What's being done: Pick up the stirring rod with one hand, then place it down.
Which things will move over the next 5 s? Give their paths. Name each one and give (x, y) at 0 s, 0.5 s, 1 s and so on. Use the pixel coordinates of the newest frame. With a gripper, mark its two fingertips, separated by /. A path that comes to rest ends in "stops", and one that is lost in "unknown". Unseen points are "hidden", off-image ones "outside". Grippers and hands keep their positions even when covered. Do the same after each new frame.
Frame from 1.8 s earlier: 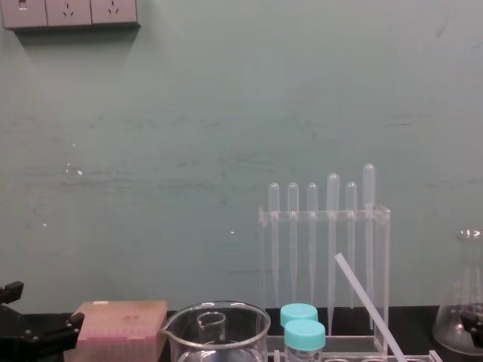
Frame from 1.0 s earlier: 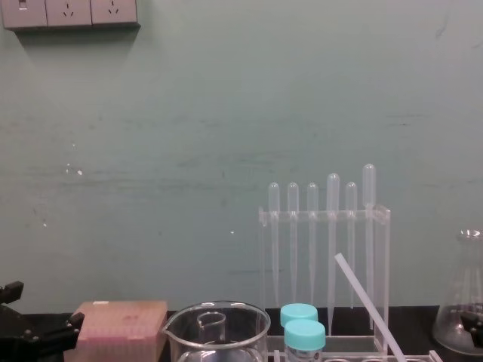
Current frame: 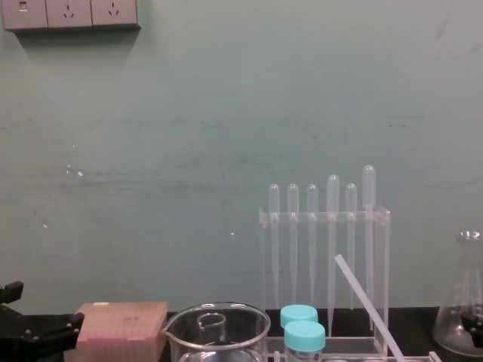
white stirring rod: (391, 342) (391, 342) (391, 342) (391, 342) (391, 342) (391, 342) (391, 342) (393, 342) (387, 277) (394, 231) (413, 229)
right black gripper: (463, 320)/(481, 291) (444, 269)/(481, 239) (398, 248)/(446, 213) (341, 287)/(385, 248) (334, 325)/(375, 290) (335, 321)/(371, 290) (344, 310)/(363, 294) (355, 306)/(361, 300) (357, 233)/(363, 228) (369, 182)/(377, 176) (389, 179)/(398, 173)

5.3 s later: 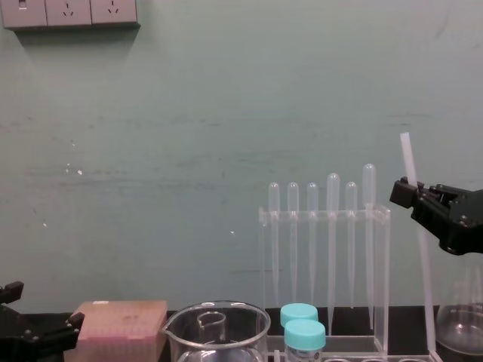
white stirring rod: (418, 242) (417, 240) (416, 239) (416, 239) (416, 239) (416, 239) (416, 239) (413, 236) (410, 239) (405, 254) (400, 280)
right black gripper: (394, 193)/(403, 186) (392, 191)/(402, 184) (392, 190)/(401, 183) (392, 190)/(401, 183) (392, 190)/(401, 183) (392, 190)/(401, 183) (392, 190)/(401, 183) (389, 187)/(398, 180) (385, 190)/(394, 183) (379, 207)/(387, 200) (371, 235)/(378, 228)

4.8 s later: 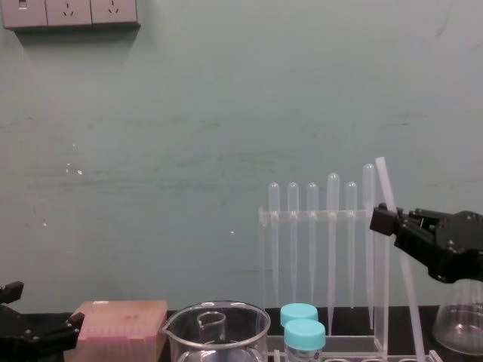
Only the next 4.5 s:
white stirring rod: (402, 265) (397, 301) (392, 323) (390, 326) (391, 342) stops
right black gripper: (374, 219)/(382, 213) (366, 257)/(373, 250) (357, 283)/(363, 276) (355, 286)/(361, 279) (346, 290)/(363, 272) (352, 271)/(382, 245) (403, 198)/(446, 176) (436, 258)/(469, 234) (456, 294)/(481, 268) (457, 292)/(481, 266)

